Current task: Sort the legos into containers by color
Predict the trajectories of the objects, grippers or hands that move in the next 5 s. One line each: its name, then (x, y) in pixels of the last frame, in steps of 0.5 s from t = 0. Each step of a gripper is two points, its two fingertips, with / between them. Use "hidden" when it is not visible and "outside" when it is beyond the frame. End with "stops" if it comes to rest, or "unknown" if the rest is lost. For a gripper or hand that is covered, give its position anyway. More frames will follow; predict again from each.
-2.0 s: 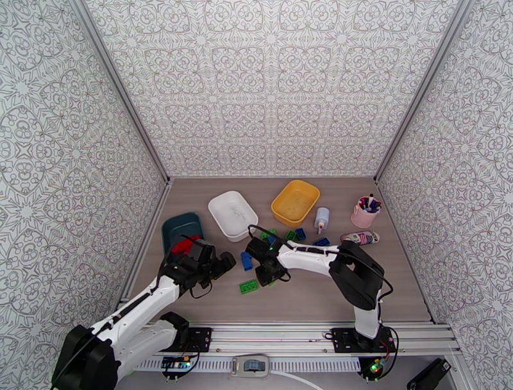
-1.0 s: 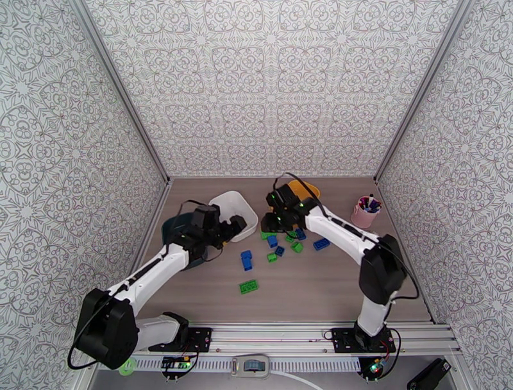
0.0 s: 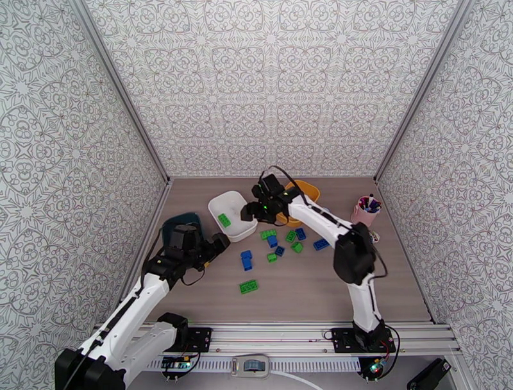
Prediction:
green rectangular lego brick: (248, 286) (248, 286) (248, 286) (248, 286) (248, 286) (248, 286) hidden hidden (241, 212) stops
left gripper: (221, 238)/(225, 246) (211, 237)/(216, 244) (205, 238)/(210, 246) (203, 241)/(208, 249) (204, 244)/(209, 251) (216, 246)/(220, 254) (232, 248)/(236, 256) (236, 250)/(239, 258) (239, 251)/(242, 259) (245, 246)/(248, 254) (261, 246)/(262, 254)
right gripper: (248, 209)/(248, 221) (245, 250)/(248, 263) (240, 275)/(244, 288) (239, 279)/(244, 292) (243, 280)/(247, 292) (252, 268)/(254, 277) (259, 241)/(260, 250) (256, 225)/(257, 235) (254, 209)/(254, 220) (284, 221)/(284, 233) (299, 240)/(298, 252)

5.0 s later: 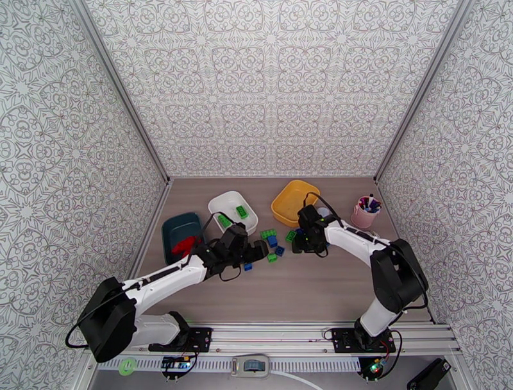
small green lego brick: hidden hidden hidden (290, 243) (267, 239) (243, 235) (234, 233) stops
left gripper: (261, 246)/(262, 254) (259, 244)/(261, 253) (257, 244)/(260, 253) (252, 243)/(254, 252) (240, 242)/(243, 250) (228, 241)/(231, 249) stops
right gripper: (299, 240)/(298, 252) (298, 242)/(298, 254) (298, 240)/(298, 250) (291, 234)/(291, 242) (274, 220)/(274, 229) (257, 206)/(257, 217) (256, 216)/(256, 227) (265, 241)/(266, 253) (268, 255)/(271, 267) (269, 253)/(272, 263) (268, 251)/(270, 259)

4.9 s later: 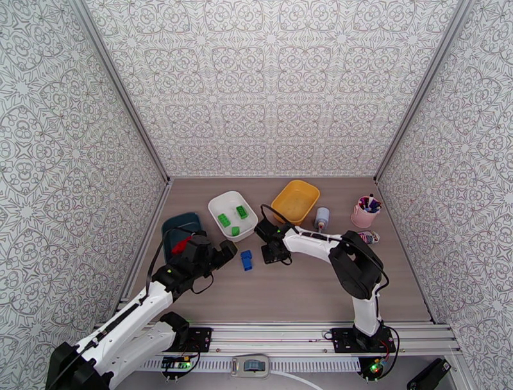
green rectangular lego brick: hidden hidden hidden (269, 234) (269, 234) (269, 234) (269, 234) (268, 233) (268, 232) (266, 229) (254, 224)
left gripper: (228, 246)/(232, 254) (226, 238)/(230, 246) (223, 227)/(227, 235) (224, 220)/(228, 228) (232, 227)/(236, 235) (234, 233)/(237, 241) (230, 238)/(233, 246) (230, 239)/(234, 247) (231, 240)/(234, 248) (231, 233)/(234, 241) (224, 216)/(228, 224)
right gripper: (269, 253)/(272, 261) (263, 242)/(264, 250) (252, 225)/(252, 235) (248, 210)/(248, 221) (262, 215)/(263, 226) (267, 223)/(269, 235) (264, 227)/(266, 239) (264, 227)/(267, 238) (265, 226)/(267, 236) (264, 224)/(266, 233) (253, 213)/(254, 224)

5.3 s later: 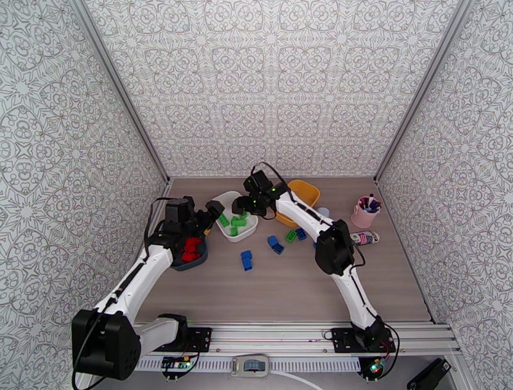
medium green lego brick: (291, 236) (291, 236) (291, 236) hidden hidden hidden hidden hidden hidden (239, 230) (244, 227)
left gripper: (215, 206)/(219, 214) (230, 208)/(233, 216) (270, 213)/(270, 222) (295, 236)/(286, 234) (298, 241)/(288, 236) (296, 240)/(286, 235) (294, 240)/(286, 236) (287, 250)/(279, 246) (250, 224)/(247, 231) (243, 212)/(240, 223) (226, 223)/(227, 232)
right gripper: (239, 204)/(240, 216) (251, 208)/(251, 219) (306, 222)/(305, 234) (324, 240)/(321, 251) (327, 248)/(324, 259) (325, 247)/(322, 258) (323, 246)/(321, 257) (320, 245)/(317, 256) (296, 245)/(295, 257) (281, 246)/(281, 257) (263, 254)/(265, 266)

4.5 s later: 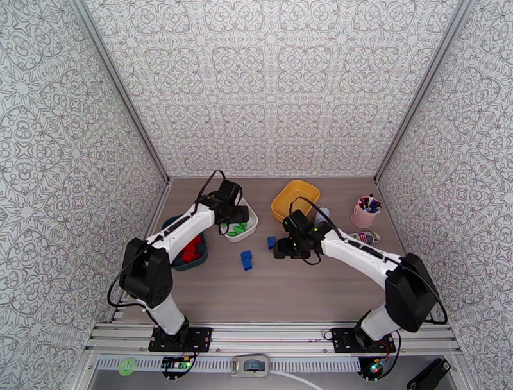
blue lego brick: (247, 264) (247, 264) (247, 264) (247, 264) hidden hidden hidden hidden hidden hidden (290, 197)
left gripper: (243, 212)/(240, 223) (226, 223)/(227, 232) (212, 234)/(215, 242) (199, 246)/(204, 253) (213, 246)/(217, 254) (253, 237)/(256, 246) (258, 229)/(260, 238) (248, 225)/(251, 234) (224, 235)/(228, 243) (222, 242)/(226, 250) (226, 245)/(229, 253)
right gripper: (281, 246)/(281, 257) (263, 254)/(265, 266) (253, 257)/(256, 268) (244, 259)/(248, 269) (252, 251)/(255, 259) (286, 221)/(286, 229) (294, 206)/(293, 215) (290, 202)/(289, 212) (272, 220)/(273, 231) (271, 229)/(273, 239) (272, 233)/(274, 242)

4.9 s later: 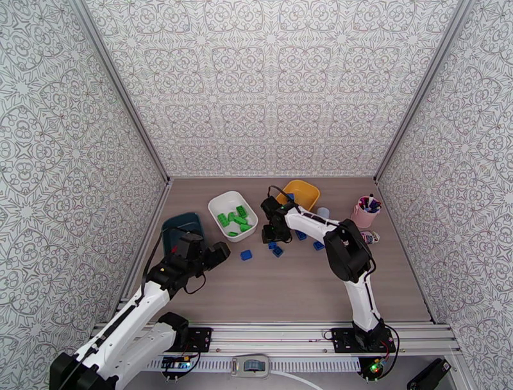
blue lego brick: (272, 242) (282, 230) (291, 218) (295, 210) (293, 205) (293, 204) (293, 204) (293, 204) (293, 204) (293, 204) hidden
left gripper: (221, 248)/(225, 256) (243, 232)/(246, 240) (265, 216)/(268, 225) (274, 208)/(276, 217) (259, 219)/(261, 227) (241, 236)/(244, 244) (230, 251)/(233, 259) (232, 251)/(235, 259) (246, 252)/(248, 260) (253, 246)/(255, 254) (261, 229)/(263, 238)
right gripper: (270, 236)/(273, 245) (281, 224)/(282, 232) (293, 211)/(292, 219) (299, 191)/(297, 202) (297, 202)/(296, 213) (281, 232)/(282, 244) (272, 257)/(274, 269) (273, 256)/(276, 268) (277, 247)/(280, 258) (279, 240)/(280, 247) (285, 222)/(286, 230)

